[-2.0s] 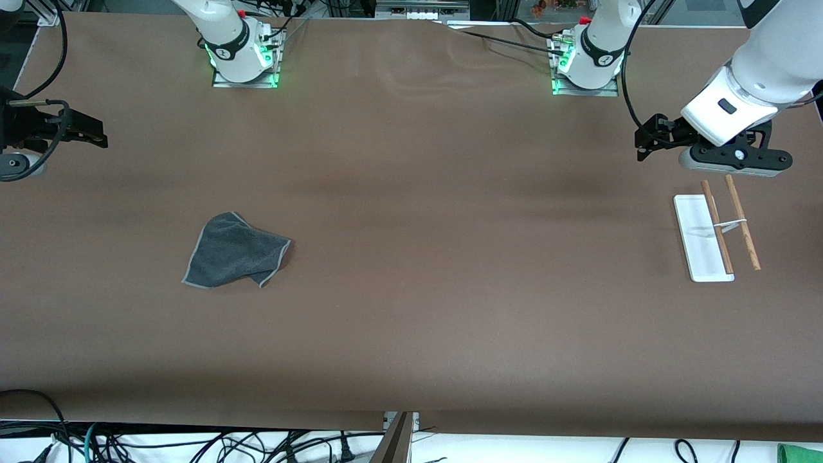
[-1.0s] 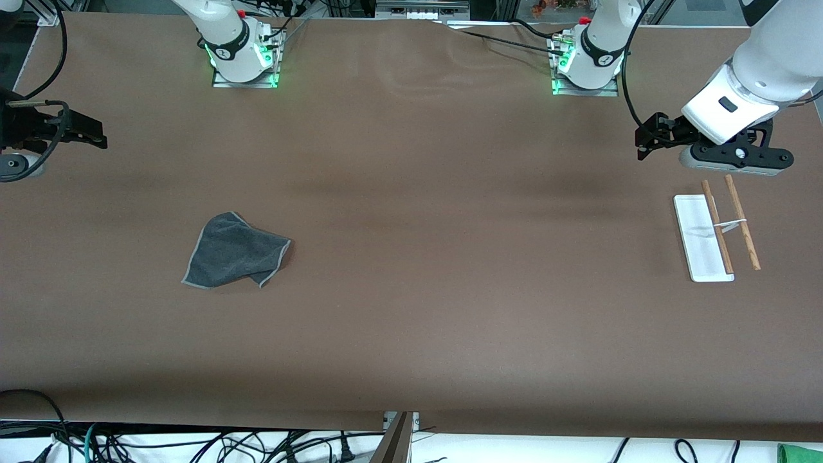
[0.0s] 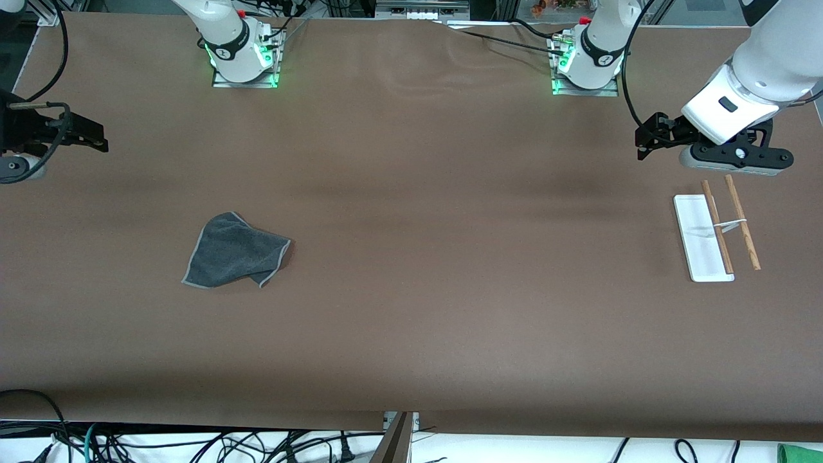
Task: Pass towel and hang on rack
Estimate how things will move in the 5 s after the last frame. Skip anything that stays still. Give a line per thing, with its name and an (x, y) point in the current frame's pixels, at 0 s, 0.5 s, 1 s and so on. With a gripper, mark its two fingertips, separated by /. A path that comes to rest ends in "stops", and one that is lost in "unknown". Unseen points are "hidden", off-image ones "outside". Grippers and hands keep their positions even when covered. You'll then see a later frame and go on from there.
grey and pink towel: (235, 251) (235, 251) (235, 251) (235, 251) (235, 251) (235, 252) (233, 255) (229, 259) (246, 255) (272, 258) (329, 243)
robot's left gripper: (641, 155)/(692, 161) (641, 155)/(693, 161) (641, 155)/(693, 161) (641, 155)/(692, 161) (639, 157)/(690, 163) (639, 156)/(690, 162) (637, 159)/(687, 165) (636, 158)/(687, 163) (636, 156)/(686, 162) (636, 156)/(686, 162) (628, 162)/(676, 168)
robot's right gripper: (49, 153)/(104, 147) (96, 187)/(143, 181) (141, 228)/(180, 213) (166, 261)/(198, 242) (169, 279)/(200, 257) (170, 285)/(198, 262) (179, 285)/(201, 266) (190, 279)/(193, 276) (209, 274)/(212, 271) (237, 268)/(240, 265) (319, 242)/(321, 237)

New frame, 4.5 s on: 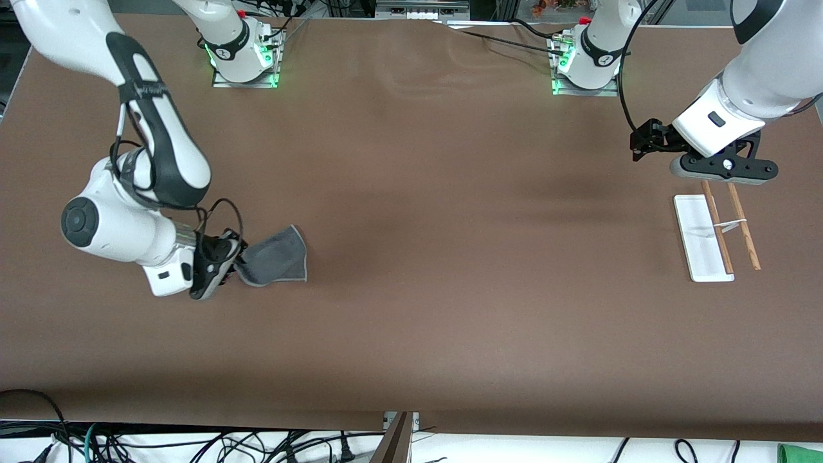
grey and pink towel: (274, 258) (333, 241) (393, 224) (429, 202) (448, 188) (460, 178) (473, 170) stops
robot's left gripper: (636, 156)/(686, 162) (625, 162)/(673, 169) (591, 155)/(630, 173) (577, 155)/(599, 189) (539, 151)/(545, 194) (508, 150)/(501, 194) (497, 164)/(485, 205) (510, 154)/(492, 193) (499, 147)/(486, 172) (493, 152)/(492, 153) (493, 153)/(493, 153)
robot's right gripper: (242, 268)/(244, 264) (325, 240)/(326, 235) (390, 204)/(392, 199) (430, 176)/(431, 171) (449, 163)/(450, 158) (463, 153)/(464, 148) (478, 149)/(478, 144) stops

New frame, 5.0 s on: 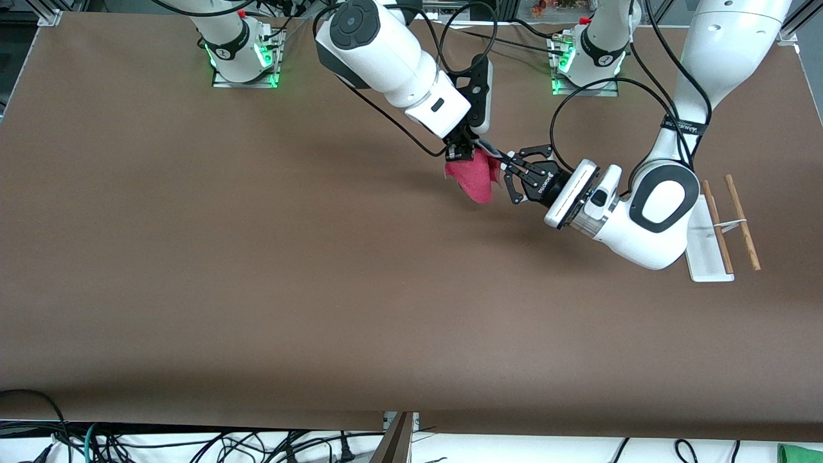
grey and pink towel: (475, 172) (489, 183) (504, 193) (598, 213) (692, 215) (730, 226) (735, 221) (729, 221) (722, 220) stops
robot's left gripper: (493, 153)/(493, 153) (496, 154)/(495, 154) (523, 161)/(522, 162) (621, 177)/(621, 177) (736, 190)/(736, 191) (783, 203)/(783, 204) (805, 201)/(805, 201) (793, 211)/(794, 214) (811, 206)/outside outside (807, 209)/outside
robot's right gripper: (477, 152)/(478, 145) (469, 167)/(472, 139) (389, 211)/(401, 168) (277, 241)/(302, 200) (153, 233)/(191, 199) (50, 214)/(101, 187) (52, 165)/(103, 160) (60, 138)/(111, 138) (58, 127)/(110, 127) (59, 131)/(111, 128) (59, 134)/(110, 129)

